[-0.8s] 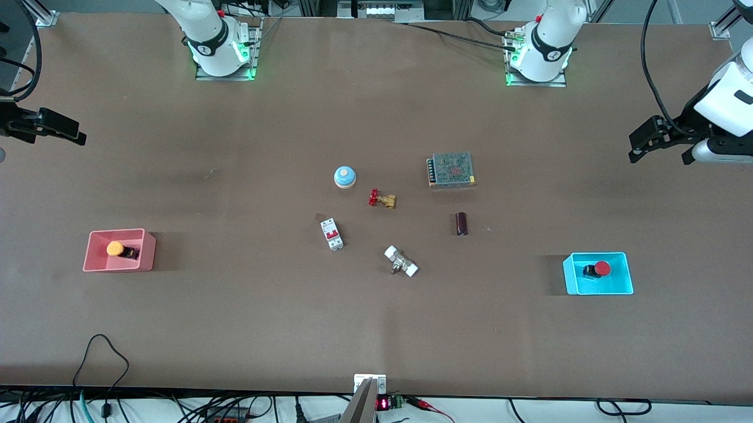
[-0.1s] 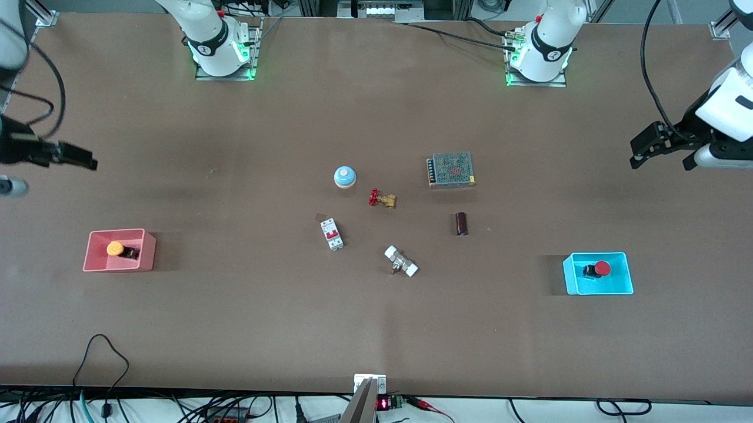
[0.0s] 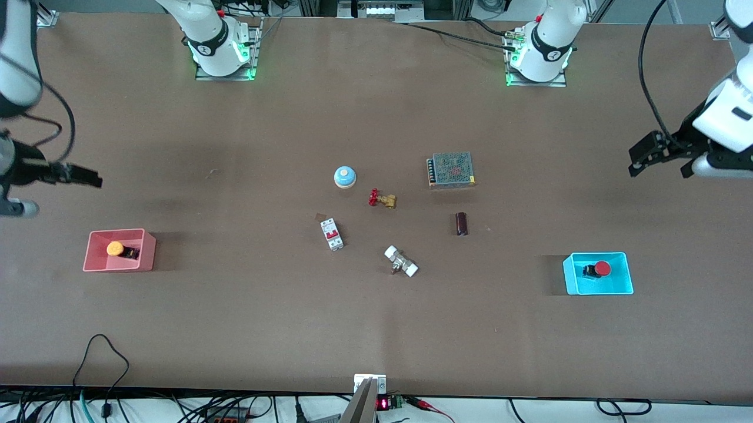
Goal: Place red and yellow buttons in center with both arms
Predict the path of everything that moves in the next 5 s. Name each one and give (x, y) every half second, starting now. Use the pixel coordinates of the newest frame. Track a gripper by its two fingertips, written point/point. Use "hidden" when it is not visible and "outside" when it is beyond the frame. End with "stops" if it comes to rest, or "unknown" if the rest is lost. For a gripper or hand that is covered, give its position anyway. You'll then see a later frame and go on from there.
yellow push button: (121, 250) (121, 250) (121, 250) (121, 250) (121, 250) (121, 250) (121, 250) (118, 252) (114, 253) (136, 249) (168, 247)
red push button: (597, 270) (597, 270) (597, 270) (597, 270) (597, 270) (597, 270) (609, 266) (565, 256) (519, 248) (497, 247) (478, 247)
robot's left gripper: (632, 173)/(680, 174) (615, 232)/(655, 232) (607, 261)/(642, 260) (589, 266)/(622, 266) (587, 270)/(614, 270) (594, 273)/(608, 273) (605, 267)/(621, 267) (576, 256)/(592, 255) (513, 250)/(528, 248) (478, 250)/(492, 248) (474, 250)/(489, 247)
robot's right gripper: (55, 177)/(97, 180) (80, 223)/(117, 224) (88, 239)/(123, 239) (94, 244)/(128, 244) (98, 248)/(132, 247) (101, 248)/(134, 248) (108, 249)/(132, 248) (114, 249)/(128, 248) (109, 249)/(124, 249) (91, 240)/(107, 239) (162, 243)/(178, 240)

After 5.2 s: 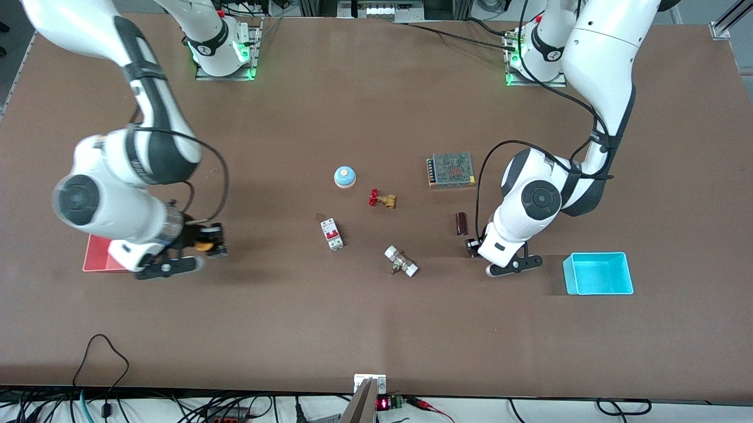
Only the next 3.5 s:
yellow push button: (211, 248) (258, 249) (275, 242) stops
robot's left gripper: (473, 252)/(489, 248) (473, 258)/(502, 251) (506, 255)/(541, 248) (557, 236)/(597, 231) (601, 210)/(647, 209) (645, 174)/(695, 177) (646, 164)/(697, 168) (644, 160)/(695, 163)
robot's right gripper: (206, 245)/(221, 242) (251, 246)/(265, 245) (267, 238)/(281, 238) (268, 237)/(285, 237) (231, 246)/(265, 248) (158, 225)/(195, 229) (54, 194)/(98, 196) (32, 160)/(80, 161)

